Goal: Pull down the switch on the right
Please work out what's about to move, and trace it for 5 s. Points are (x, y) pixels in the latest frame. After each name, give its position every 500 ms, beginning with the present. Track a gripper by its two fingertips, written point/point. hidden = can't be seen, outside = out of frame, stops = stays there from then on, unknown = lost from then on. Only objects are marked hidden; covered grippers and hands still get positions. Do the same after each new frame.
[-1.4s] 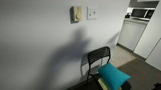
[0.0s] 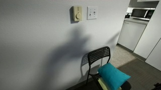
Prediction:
gripper: outside outside/(159, 28) (139, 19)/(140, 25) (136, 16)/(137, 23) (119, 12)/(121, 20) (112, 11)/(115, 19) (108, 14)/(114, 21) (104, 9)/(110, 15) (95, 6)/(102, 13) (96, 8)/(101, 14) (95, 11)/(101, 17)

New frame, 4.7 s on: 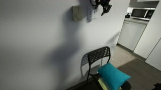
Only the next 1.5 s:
gripper: (96, 9)/(102, 15) (95, 12)/(100, 18) (95, 11)/(100, 18) (96, 14)/(101, 20)

